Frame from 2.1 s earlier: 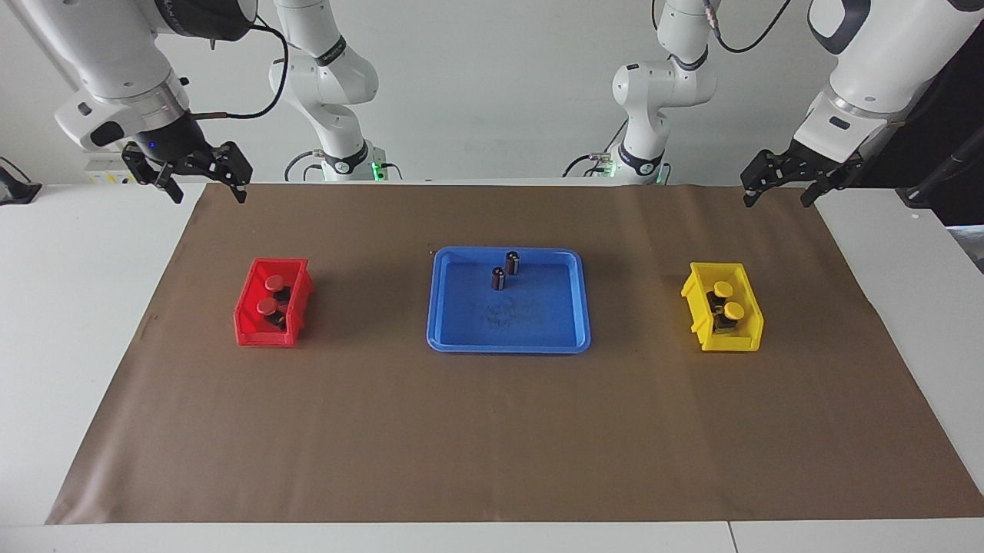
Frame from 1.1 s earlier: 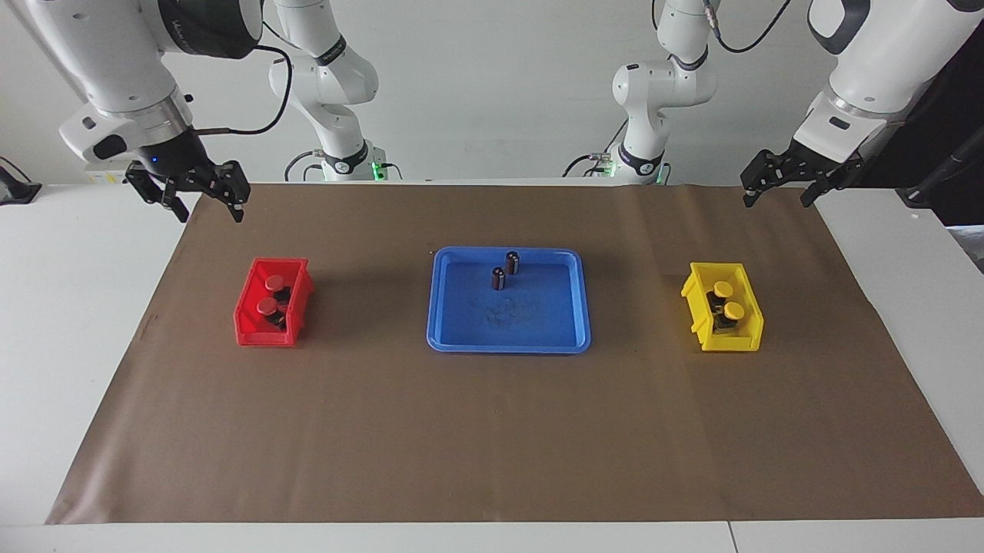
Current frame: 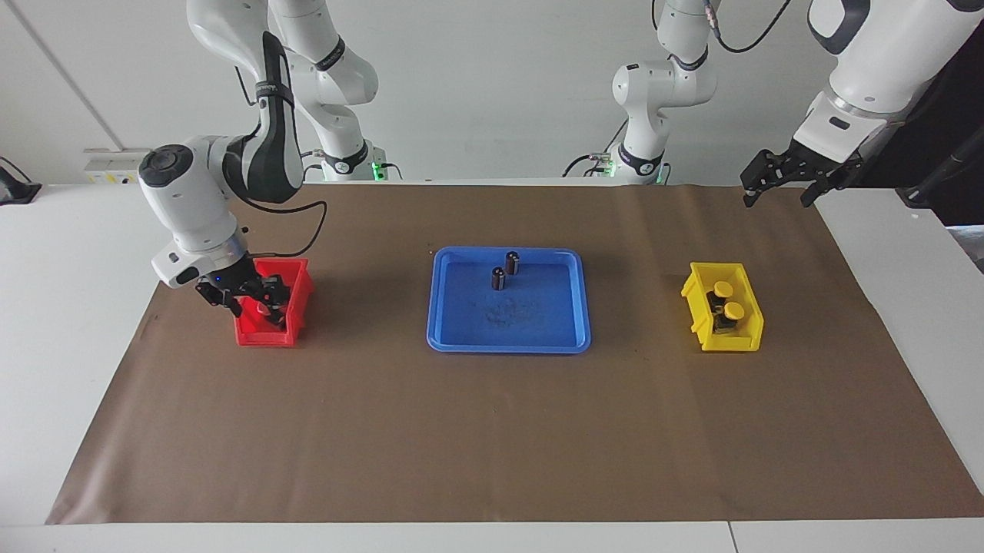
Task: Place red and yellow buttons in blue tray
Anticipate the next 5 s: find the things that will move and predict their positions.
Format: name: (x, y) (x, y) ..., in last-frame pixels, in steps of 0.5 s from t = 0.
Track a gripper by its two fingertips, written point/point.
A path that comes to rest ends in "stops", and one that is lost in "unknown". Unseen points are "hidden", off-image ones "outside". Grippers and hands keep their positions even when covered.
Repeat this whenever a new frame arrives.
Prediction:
red push button: (272, 313) (272, 313) (272, 313) (271, 312) (283, 298) (377, 292) (475, 299) (492, 308) stops
yellow push button: (729, 316) (729, 316) (729, 316) (729, 316) (729, 316) (729, 316) (729, 316) (729, 316) (730, 316) (717, 316) (629, 312)
robot's left gripper: (751, 203)/(804, 202) (751, 203)/(804, 202) (751, 203)/(804, 202) (751, 203)/(804, 202) (751, 204)/(804, 203) (728, 250)/(776, 249) (735, 295)/(768, 294) (728, 312)/(760, 310) (723, 313)/(752, 311) (736, 309)/(755, 307) (616, 305)/(635, 299)
robot's right gripper: (240, 315)/(274, 315) (249, 313)/(281, 313) (249, 312)/(279, 312) (256, 312)/(275, 312) (226, 282)/(249, 280) (389, 293)/(411, 293) (462, 297)/(482, 298) (486, 306)/(504, 308) (458, 295)/(503, 301) (298, 271)/(348, 275) (245, 274)/(287, 273)

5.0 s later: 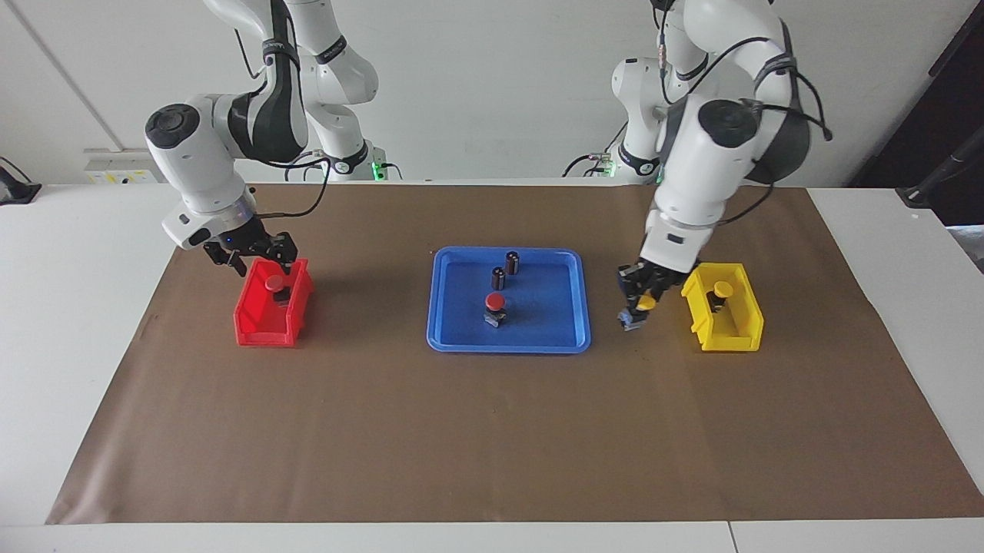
red push button: (278, 289) (278, 289) (278, 289) (278, 289) (278, 286) (310, 281) (426, 303) (451, 315) stops
yellow push button: (638, 312) (543, 310) (540, 313) (534, 310) stops
robot's left gripper: (640, 304)/(659, 299) (535, 306)/(553, 301) (531, 308)/(548, 303) (525, 305)/(542, 300) (525, 299)/(564, 289) (677, 293)/(718, 276) (729, 280)/(774, 279) (710, 286)/(741, 286) (719, 290)/(745, 290) (714, 293)/(740, 293) (730, 277)/(750, 277)
robot's right gripper: (246, 273)/(287, 272) (257, 282)/(288, 281) (256, 285)/(286, 285) (262, 286)/(289, 285) (264, 286)/(283, 285) (285, 272)/(307, 271) (421, 298)/(441, 298) (439, 309)/(458, 310) (438, 309)/(461, 310) (362, 298)/(410, 305) (235, 227)/(288, 237)

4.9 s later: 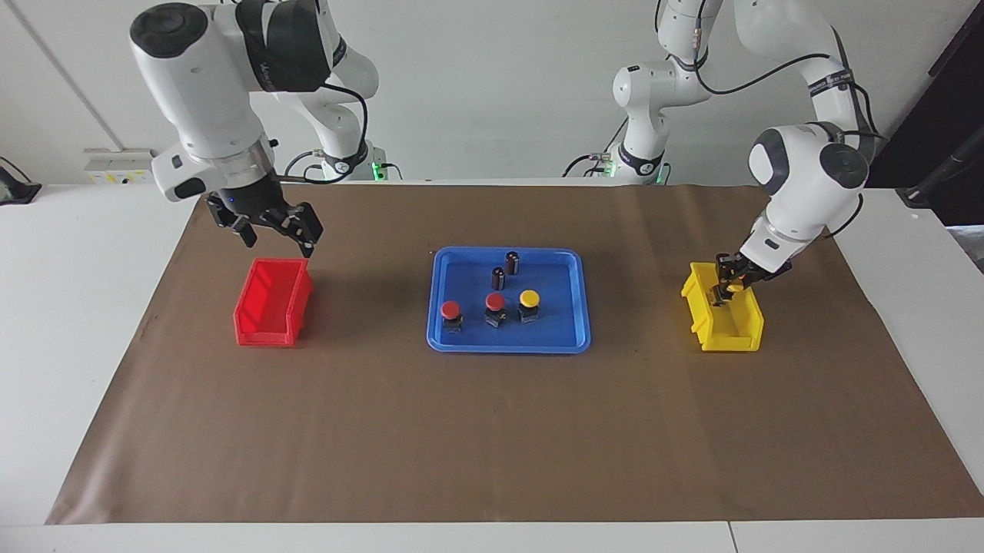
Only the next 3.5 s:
yellow push button: (726, 292) (625, 283) (584, 296) (565, 302) stops
robot's left gripper: (725, 286)/(743, 287) (611, 277)/(630, 273) (562, 290)/(579, 285) (556, 300)/(581, 294) (581, 290)/(623, 280) (683, 272)/(730, 268) (751, 229)/(801, 229) (748, 203)/(800, 205)
robot's right gripper: (254, 244)/(306, 254) (191, 199)/(246, 206) (196, 199)/(252, 205) (194, 199)/(249, 205) (192, 199)/(247, 205) (200, 192)/(254, 197) stops

